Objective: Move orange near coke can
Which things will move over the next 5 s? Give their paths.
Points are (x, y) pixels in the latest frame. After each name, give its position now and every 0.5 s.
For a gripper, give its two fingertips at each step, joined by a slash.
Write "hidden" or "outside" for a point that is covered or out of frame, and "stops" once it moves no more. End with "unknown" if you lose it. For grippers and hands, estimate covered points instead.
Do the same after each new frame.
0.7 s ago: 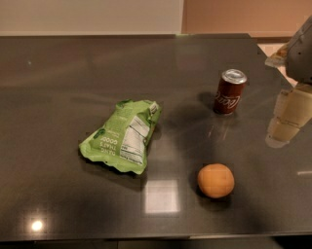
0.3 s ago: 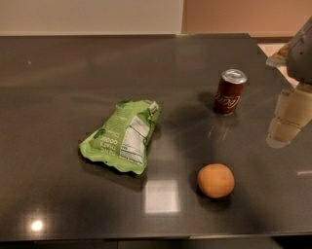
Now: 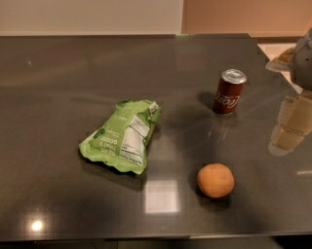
orange: (215, 181) (215, 181) (215, 181) (215, 181) (215, 181) (215, 181) (216, 182) (220, 178) (230, 157) (237, 135) (242, 124)
robot gripper: (267, 67)/(275, 153) (265, 85)/(279, 181) (252, 108)/(268, 209) (236, 123)/(251, 222) (223, 133)/(237, 231) (211, 145)/(222, 231) (207, 156)/(212, 213) (210, 158)/(211, 195) (222, 139)/(220, 171) (232, 119)/(227, 147) (237, 109)/(232, 134)

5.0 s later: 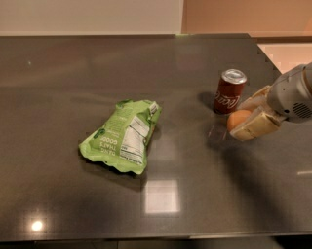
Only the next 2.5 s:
orange: (242, 124) (243, 122) (244, 120) (244, 116) stops
robot gripper: (237, 109)/(232, 134) (239, 108)/(233, 131) (240, 106)/(233, 127) (241, 104)/(234, 123) (241, 102)/(234, 120) (251, 92)/(237, 133)

